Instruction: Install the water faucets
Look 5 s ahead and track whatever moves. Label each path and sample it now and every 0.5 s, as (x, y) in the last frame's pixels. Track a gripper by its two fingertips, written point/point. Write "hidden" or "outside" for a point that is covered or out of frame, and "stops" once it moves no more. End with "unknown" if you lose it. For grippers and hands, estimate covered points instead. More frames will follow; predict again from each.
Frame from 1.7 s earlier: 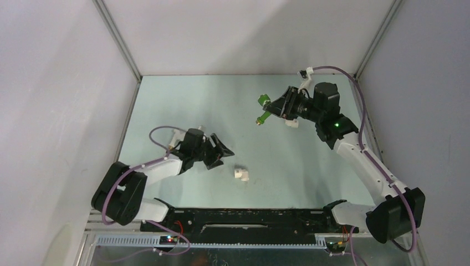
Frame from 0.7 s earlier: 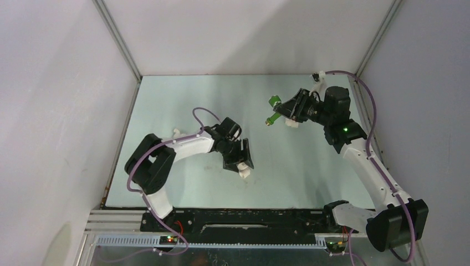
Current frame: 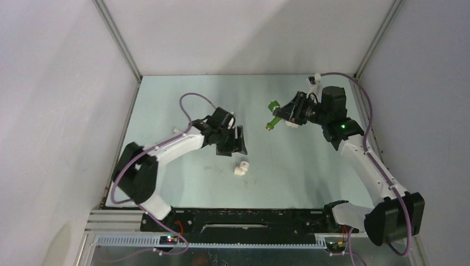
green faucet: (275, 115) (273, 120) (271, 126) (264, 138) (257, 149) (256, 150) (256, 150) (256, 148) (260, 148) (272, 146) (285, 143)
white elbow pipe fitting: (242, 168) (241, 168) (241, 168) (242, 167) (244, 165) (245, 164) (246, 163) (250, 169) (251, 170) (256, 168) (259, 166)
robot's left gripper: (232, 155)/(246, 153) (236, 181)/(248, 179) (237, 171)/(250, 168) (230, 174)/(240, 168) (238, 166)/(243, 159) (242, 165)/(245, 158) (242, 162)/(246, 157) (247, 153)/(250, 148) (242, 155)/(250, 150) (240, 175)/(250, 170) (257, 157)/(267, 153)
robot's right gripper: (275, 113)/(278, 114) (272, 119)/(275, 120) (270, 124)/(273, 125) (263, 140)/(265, 142) (256, 146)/(259, 147) (255, 147)/(257, 149) (254, 146)/(256, 148) (256, 144)/(258, 147) (260, 144)/(262, 147) (271, 140)/(273, 142) (284, 140)/(287, 141)

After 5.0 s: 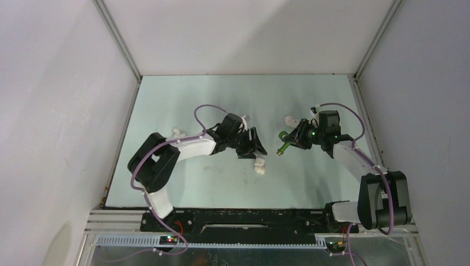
green faucet: (285, 143) (280, 145) (277, 148) (280, 151) (285, 150) (288, 149) stops
white elbow pipe fitting: (259, 166) (259, 167) (260, 167) (263, 164) (253, 160) (237, 158) (236, 162) (234, 165) (231, 162) stops
robot's left gripper: (256, 157)/(266, 153) (248, 175)/(257, 170) (257, 169)/(265, 164) (262, 163)/(266, 162) (253, 160)/(257, 159) (230, 158)/(235, 159) (228, 161)/(235, 164) (225, 160)/(238, 164) (225, 165)/(238, 166) (226, 162)/(238, 163) (225, 160)/(237, 158)
robot's right gripper: (284, 140)/(287, 142) (277, 144)/(280, 146) (276, 145)/(278, 147) (278, 148)/(281, 150) (285, 145)/(288, 147) (287, 147)/(289, 149) stops

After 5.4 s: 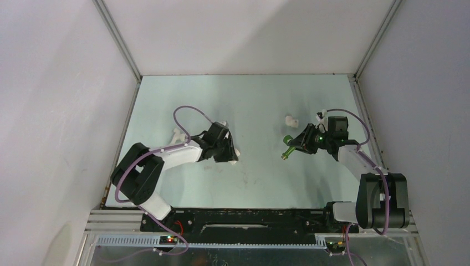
green faucet: (289, 146) (292, 136) (292, 104) (278, 96) (270, 99) (264, 101) (260, 103) stops
white elbow pipe fitting: (234, 157) (231, 147) (227, 132) (235, 132) (238, 127) (241, 123) (242, 121) stops
robot's left gripper: (230, 159)/(236, 158) (225, 151)/(231, 151) (222, 134)/(228, 138) (231, 133)/(235, 138) (235, 130)/(239, 135) (237, 124)/(242, 128) stops
robot's right gripper: (289, 144)/(292, 146) (292, 135)/(294, 137) (293, 101)/(295, 102) (278, 91)/(280, 90) (267, 98)/(269, 94) (263, 102)/(265, 97) (257, 107)/(258, 102) (256, 107)/(258, 102) (256, 108)/(258, 103) (257, 109)/(259, 104) (259, 106)/(261, 102)

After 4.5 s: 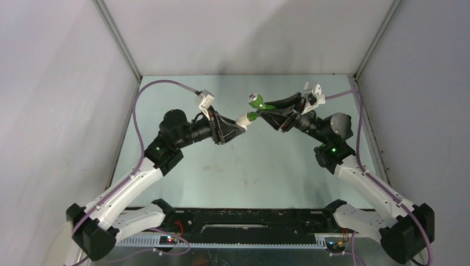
green faucet: (258, 107) (259, 104) (260, 102) (258, 105) (256, 107) (255, 109) (254, 109) (256, 108) (257, 107) (261, 112) (266, 121)
white elbow pipe fitting: (243, 121) (242, 119) (241, 116) (238, 116) (236, 116) (235, 120) (235, 120) (235, 120) (236, 118) (238, 122) (243, 140)
robot's left gripper: (240, 125)/(244, 128) (240, 122)/(244, 126) (238, 119)/(243, 123) (235, 116)/(240, 121) (232, 117)/(237, 122) (232, 122)/(237, 127) (232, 123)/(237, 128) (231, 122)/(236, 127) (231, 119)/(236, 124) (233, 123)/(238, 128) (231, 148)/(236, 150)
robot's right gripper: (257, 109)/(259, 104) (259, 106)/(261, 102) (259, 102)/(261, 100) (258, 106)/(261, 103) (255, 111)/(258, 106) (254, 113)/(256, 109) (254, 113)/(256, 109) (255, 110)/(257, 107) (257, 110)/(259, 108) (261, 112)/(263, 110) (270, 122)/(273, 121)

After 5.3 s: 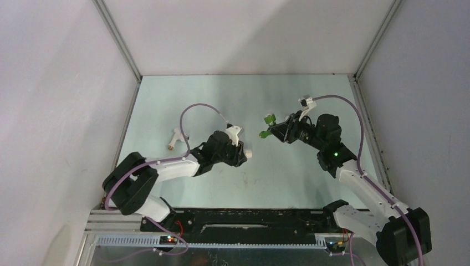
green faucet: (270, 126) (280, 126) (278, 136) (267, 141) stops
white elbow pipe fitting: (246, 154) (247, 147) (248, 144) (247, 144) (247, 145) (248, 146) (249, 148) (252, 150) stops
robot's left gripper: (240, 155)/(246, 158) (229, 144)/(246, 148) (232, 150)/(246, 146) (240, 142)/(247, 137) (241, 144)/(247, 139) (241, 145)/(246, 139) (244, 146)/(249, 141) (246, 149)/(250, 145) (247, 150)/(252, 145) (244, 151)/(253, 145) (248, 148)/(255, 142)
robot's right gripper: (270, 127)/(273, 126) (281, 126)/(284, 127) (279, 134)/(281, 136) (267, 143)/(269, 145) (266, 137)/(267, 140) (262, 135)/(263, 138) (261, 137)/(263, 140) (264, 138)/(266, 141) stops

